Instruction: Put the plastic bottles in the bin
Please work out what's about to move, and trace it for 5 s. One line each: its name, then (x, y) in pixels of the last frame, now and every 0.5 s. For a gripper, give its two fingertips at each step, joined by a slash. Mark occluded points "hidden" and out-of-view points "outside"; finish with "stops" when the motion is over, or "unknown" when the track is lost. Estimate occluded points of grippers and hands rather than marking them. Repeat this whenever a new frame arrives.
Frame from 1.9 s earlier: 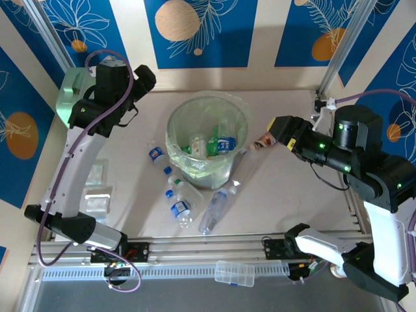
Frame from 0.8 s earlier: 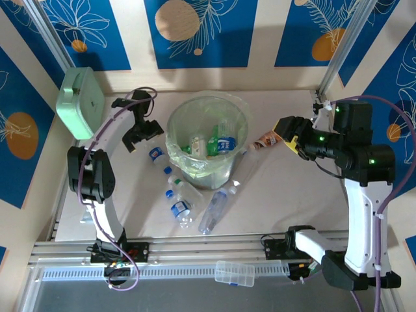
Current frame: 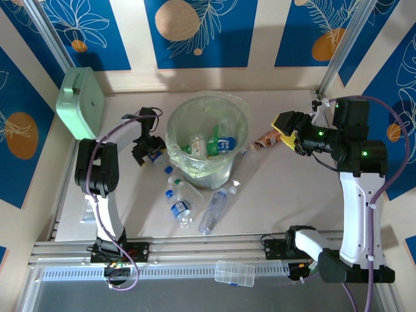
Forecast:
water bottle with blue cap and blue label: (158, 157) (156, 155) (152, 141) (144, 127) (160, 119) (182, 112) (200, 111) (200, 133) (192, 141) (188, 144) (188, 144)
robot's left gripper: (146, 163)/(162, 153) (151, 158)/(160, 152) (149, 143)/(157, 137) (141, 131)/(149, 124) (145, 101)/(153, 95) (181, 95)/(191, 91) (199, 106)/(210, 104) (193, 127)/(211, 125) (193, 118)/(214, 117) (166, 104)/(189, 103) (124, 131)/(153, 129)
robot's right gripper: (274, 123)/(283, 135) (274, 123)/(283, 135) (277, 128)/(287, 139) (275, 126)/(284, 137) (261, 114)/(271, 122) (260, 110)/(271, 118) (276, 121)/(286, 130) (276, 128)/(287, 136) (275, 126)/(287, 135) (274, 135)/(285, 146) (273, 131)/(285, 147)

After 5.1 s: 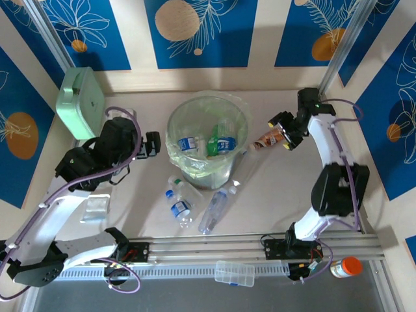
brown coffee bottle: (268, 139) (268, 139) (269, 140) (275, 141) (280, 138) (285, 117) (269, 91) (225, 99) (207, 132) (207, 143) (207, 143)
robot's left gripper: (123, 138)/(153, 136) (117, 151)/(146, 148) (118, 152)/(147, 151) (122, 148)/(150, 147) (125, 141)/(152, 142) (126, 137)/(153, 137) (128, 138)/(154, 138) (128, 136)/(155, 136) (128, 136)/(155, 136) (125, 138)/(152, 137) (127, 143)/(153, 140)
robot's right gripper: (273, 128)/(285, 144) (269, 127)/(281, 142) (269, 134)/(279, 145) (273, 135)/(279, 144) (283, 135)/(289, 144) (289, 110)/(296, 118) (274, 79)/(284, 85) (215, 96)/(227, 96) (201, 127)/(216, 125) (192, 115)/(212, 112) (226, 104)/(243, 106)

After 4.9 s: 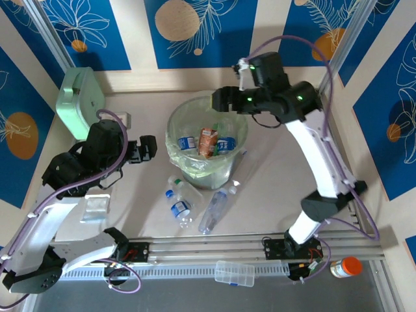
clear bottle with cream label: (244, 170) (244, 170) (244, 170) (244, 170) (244, 170) (252, 172) (258, 159) (249, 114) (215, 111) (194, 123) (189, 129)
robot's left gripper: (123, 142)/(150, 140) (130, 148)/(153, 138) (126, 178)/(149, 168) (124, 176)/(149, 169) (120, 166)/(146, 160) (121, 158)/(148, 153) (133, 146)/(158, 140) (140, 135)/(164, 130) (128, 143)/(153, 139) (121, 147)/(147, 143) (121, 148)/(147, 144)
robot's right gripper: (215, 102)/(233, 103) (264, 132)/(277, 138) (258, 167)/(271, 182) (242, 160)/(258, 173) (239, 164)/(253, 172) (249, 168)/(258, 174) (260, 153)/(270, 160) (256, 101)/(265, 106) (197, 95)/(208, 97) (186, 119)/(197, 120) (179, 125)/(193, 124)

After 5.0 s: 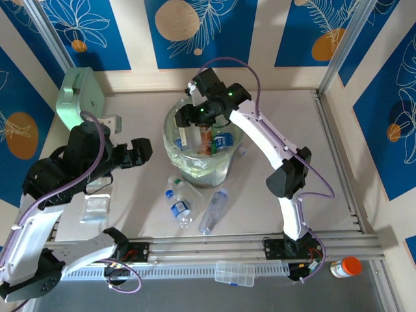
water bottle with white cap and blue label: (235, 138) (235, 138) (235, 138) (235, 138) (235, 138) (235, 138) (236, 139) (237, 139) (243, 137) (259, 114) (227, 105)
robot's left gripper: (121, 148)/(147, 144) (118, 142)/(146, 139) (122, 150)/(149, 146) (126, 185)/(149, 173) (133, 180)/(154, 165) (135, 177)/(156, 164) (132, 174)/(155, 163) (132, 174)/(156, 164) (133, 174)/(156, 163) (134, 169)/(156, 158) (130, 167)/(151, 154)
robot's right gripper: (179, 125)/(193, 124) (181, 114)/(200, 112) (185, 127)/(198, 126) (190, 120)/(205, 119) (254, 111)/(267, 118) (237, 131)/(254, 139) (227, 139)/(244, 143) (231, 144)/(246, 145) (240, 146)/(251, 147) (259, 124)/(270, 130) (223, 107)/(237, 107)

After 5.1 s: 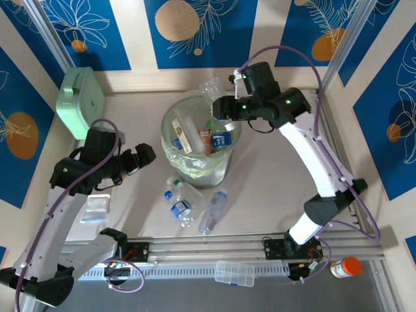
water bottle with white cap and blue label: (218, 103) (198, 96) (197, 119) stops
bluish unlabelled bottle: (213, 211) (213, 211) (213, 211) (213, 211) (213, 211) (215, 212) (217, 212) (220, 213) (244, 183) (242, 98) (217, 111)
robot's left gripper: (130, 169)/(151, 155) (130, 168)/(151, 155) (125, 166)/(148, 155) (129, 175)/(151, 164) (142, 208)/(156, 193) (145, 215)/(157, 198) (144, 213)/(157, 196) (142, 213)/(155, 196) (143, 200)/(157, 185) (144, 188)/(159, 175) (140, 188)/(156, 176)
robot's right gripper: (217, 110)/(231, 110) (196, 104)/(209, 102) (188, 107)/(208, 103) (203, 95)/(217, 92) (253, 134)/(263, 139) (229, 208)/(246, 213) (212, 208)/(232, 214) (217, 205)/(228, 211) (242, 174)/(250, 181) (238, 92)/(246, 95) (213, 109)/(222, 109)

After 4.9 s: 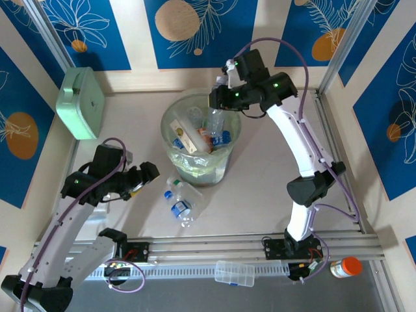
bluish unlabelled bottle: (217, 107) (216, 127) (213, 127) stops
water bottle with blue cap and blue label: (179, 209) (179, 209) (179, 209) (179, 209) (179, 209) (179, 209) (180, 210) (174, 198) (170, 176) (173, 157) (178, 138)
robot's left gripper: (141, 187)/(157, 174) (139, 188)/(156, 176) (143, 195)/(159, 181) (153, 202)/(165, 189) (162, 196)/(170, 187) (163, 198)/(170, 191) (168, 197)/(172, 192) (165, 182)/(170, 179) (163, 150)/(167, 149) (173, 112)/(175, 111) (172, 104)/(174, 103)
robot's right gripper: (213, 103)/(222, 103) (210, 126)/(222, 124) (211, 115)/(229, 112) (231, 122)/(248, 121) (245, 129)/(261, 129) (246, 135)/(262, 135) (250, 138)/(266, 139) (251, 135)/(267, 137) (227, 135)/(240, 132) (178, 145)/(190, 138) (177, 137)/(183, 133)

